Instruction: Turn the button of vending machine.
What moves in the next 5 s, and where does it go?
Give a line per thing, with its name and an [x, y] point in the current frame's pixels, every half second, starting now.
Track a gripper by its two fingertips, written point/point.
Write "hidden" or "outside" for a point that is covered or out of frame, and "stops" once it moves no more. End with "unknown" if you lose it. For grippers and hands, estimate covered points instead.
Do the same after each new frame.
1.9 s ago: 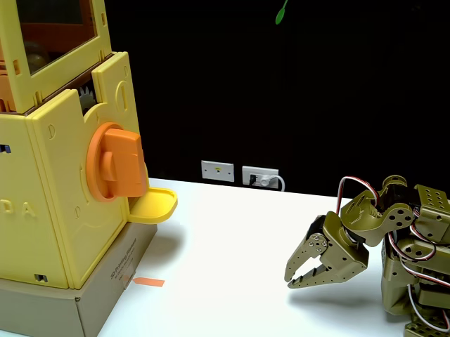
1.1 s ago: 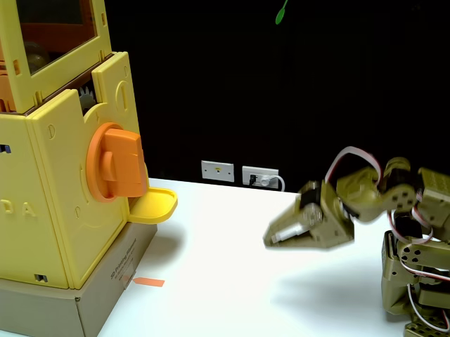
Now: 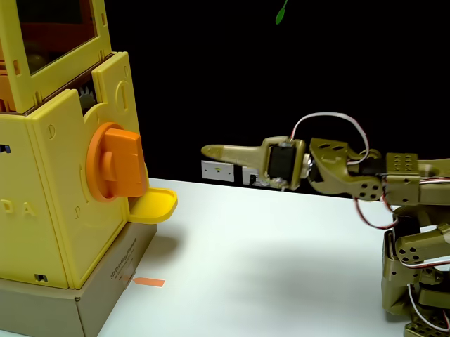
gripper: [207, 148]/[204, 145] [190, 179]/[179, 192] [162, 166]/[145, 179] [141, 155]/[124, 165] [129, 155]/[115, 164] [125, 158]/[121, 161] [125, 157]/[121, 159] [123, 163]/[121, 159] [124, 162]/[126, 154] [124, 159]/[128, 156] [122, 166]/[136, 155]

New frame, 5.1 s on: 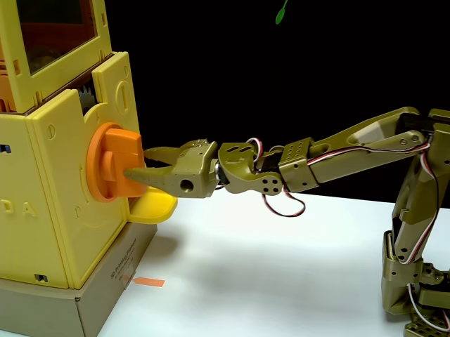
gripper: [123, 167]/[138, 155] [173, 182]/[181, 155] [224, 151]/[217, 96] [228, 145]/[205, 124] [182, 165]/[158, 181] [156, 157]/[134, 172] [137, 156]/[116, 169] [131, 152]/[119, 159] [128, 151]/[124, 154] [130, 158]/[125, 161] [130, 159]/[127, 161]

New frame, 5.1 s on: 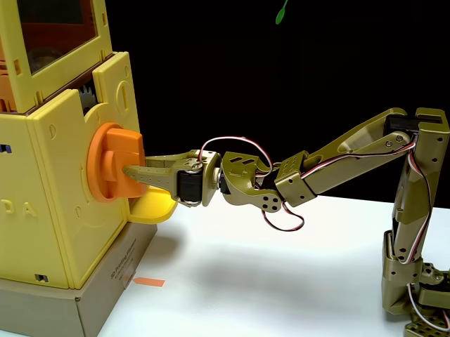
gripper: [130, 158]/[127, 160] [130, 159]/[128, 156] [127, 164]/[129, 156] [126, 157]/[130, 154] [125, 158]/[130, 154] [153, 171]/[163, 161] [209, 163]/[213, 130] [262, 119]/[268, 72] [269, 194]/[255, 163] [284, 260]/[265, 239] [298, 283]/[260, 255]

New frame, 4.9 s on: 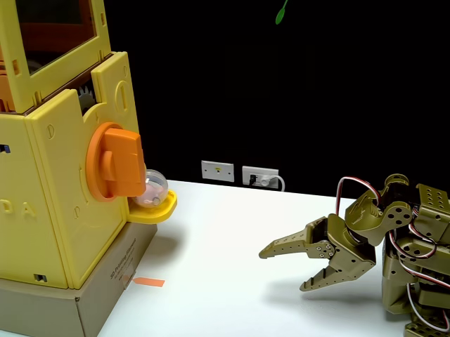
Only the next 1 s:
gripper: [299, 283]/[261, 255] [295, 286]/[292, 283] [295, 287]/[294, 287]

